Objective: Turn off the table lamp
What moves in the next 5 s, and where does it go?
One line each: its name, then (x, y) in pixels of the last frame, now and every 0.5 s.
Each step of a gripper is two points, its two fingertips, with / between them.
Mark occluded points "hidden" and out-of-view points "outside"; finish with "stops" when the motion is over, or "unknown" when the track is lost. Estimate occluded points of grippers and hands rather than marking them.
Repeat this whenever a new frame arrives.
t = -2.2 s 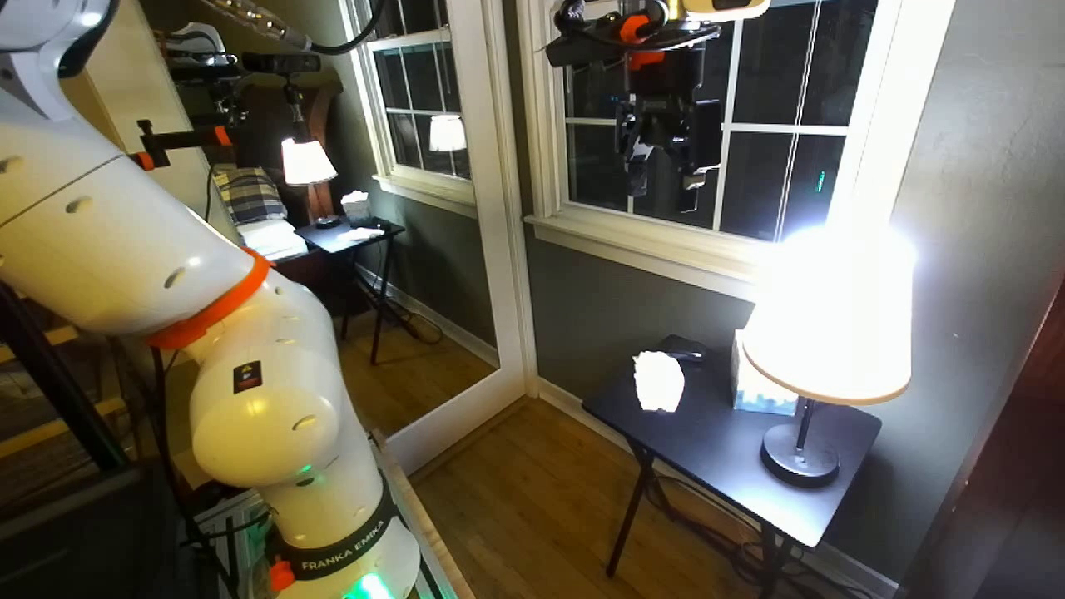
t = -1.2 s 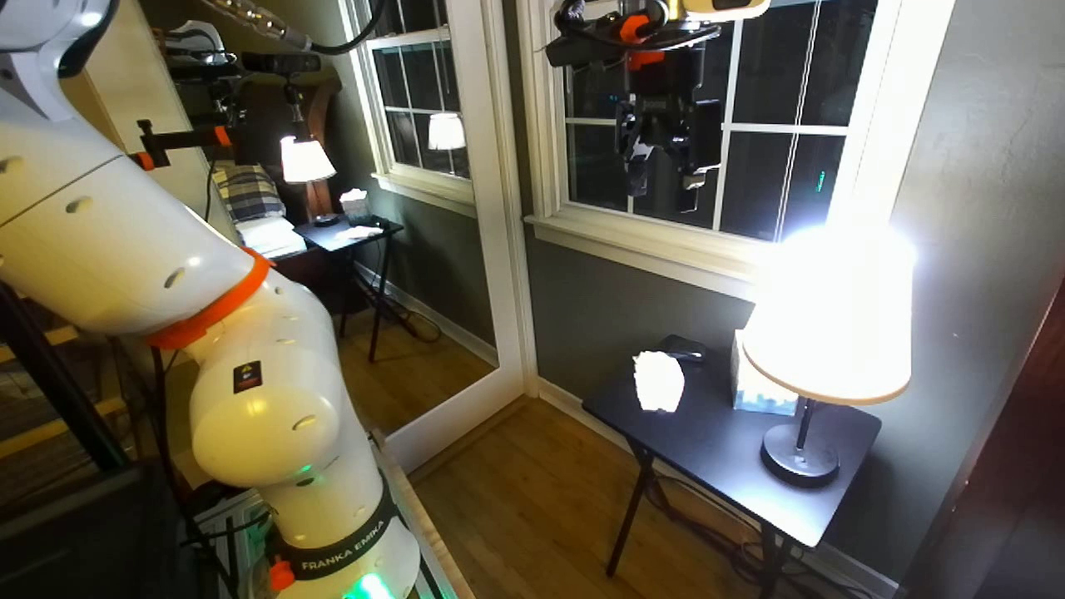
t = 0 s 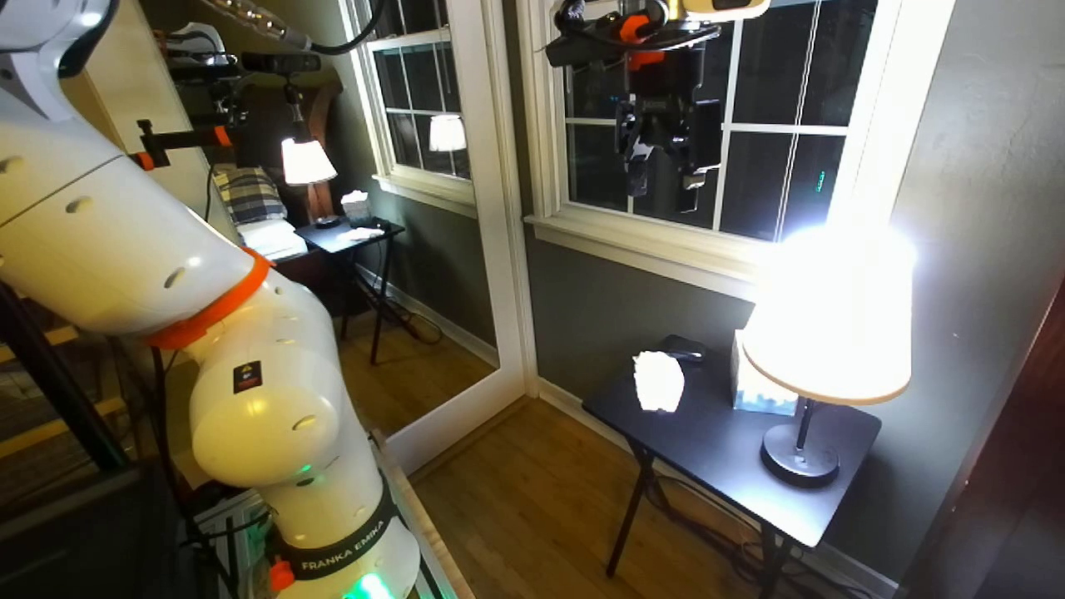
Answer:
gripper: (687, 209)/(641, 196) (687, 209)/(641, 196) (687, 209)/(641, 196) (687, 209)/(641, 196) (687, 209)/(641, 196) (687, 209)/(641, 196) (687, 209)/(641, 196) (687, 208)/(641, 195) (647, 244)/(618, 230) (629, 305)/(615, 286) (638, 361)/(629, 340)

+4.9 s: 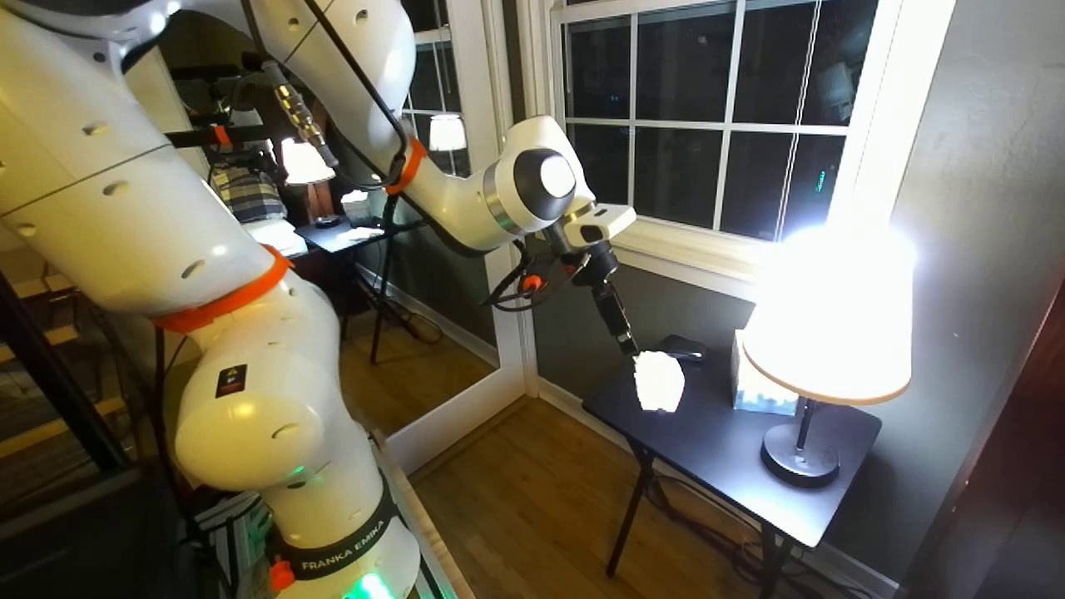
gripper: (633, 350)/(624, 330) (654, 384)/(642, 364) (660, 390)/(647, 369) (657, 392)/(648, 371) (678, 411)/(674, 389) (720, 430)/(720, 422) (745, 439)/(745, 438) (780, 444)/(780, 444) (790, 447)/(790, 447) (794, 442)/(794, 441) (799, 443)/(800, 442)

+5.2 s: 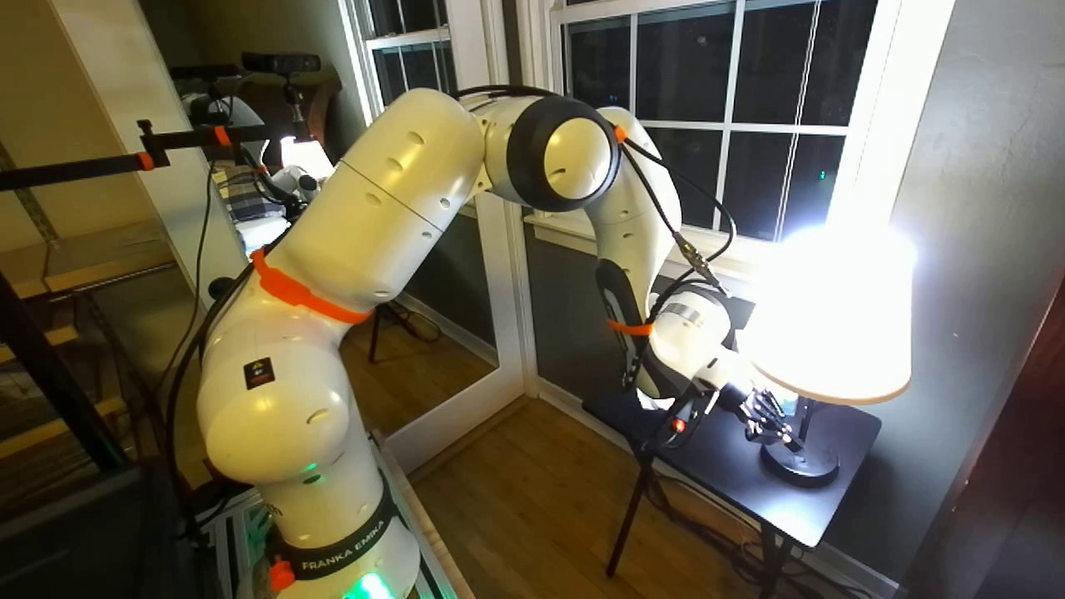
gripper: (802, 446)/(802, 446) (808, 451)/(808, 451) (813, 453)/(813, 453) (812, 454)/(812, 453) (811, 454)/(811, 454) (812, 455)/(812, 455) (818, 457)/(818, 457) (821, 459)/(821, 459) (821, 458)/(821, 458) (822, 442)/(822, 442) (799, 430)/(799, 429)

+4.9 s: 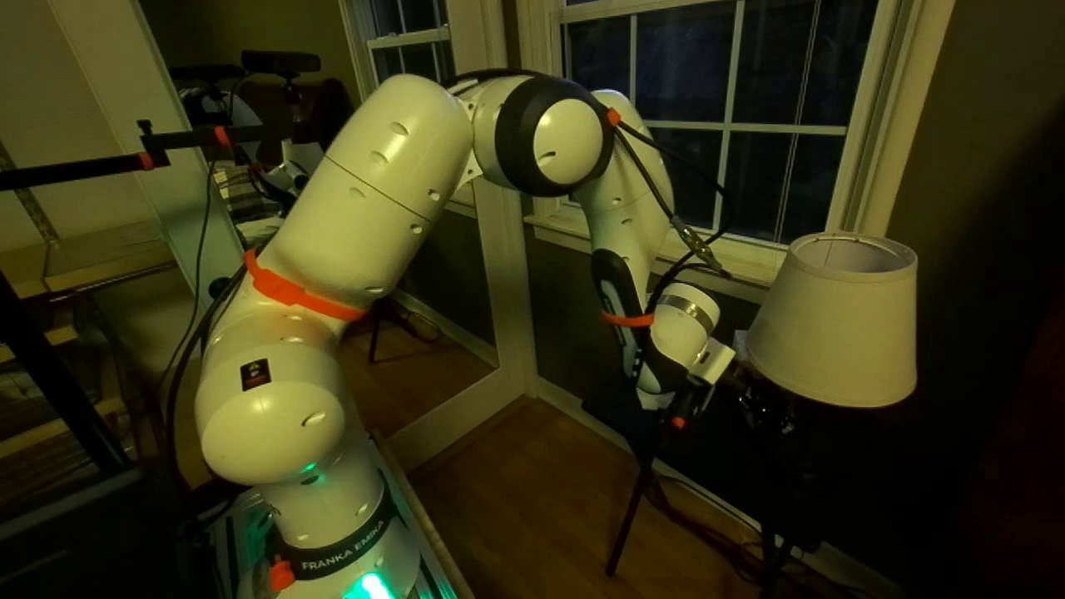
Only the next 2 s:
gripper: (808, 432)/(808, 432) (768, 419)/(768, 418) (740, 406)/(729, 386) (693, 430)/(667, 392) (653, 453)/(624, 416)

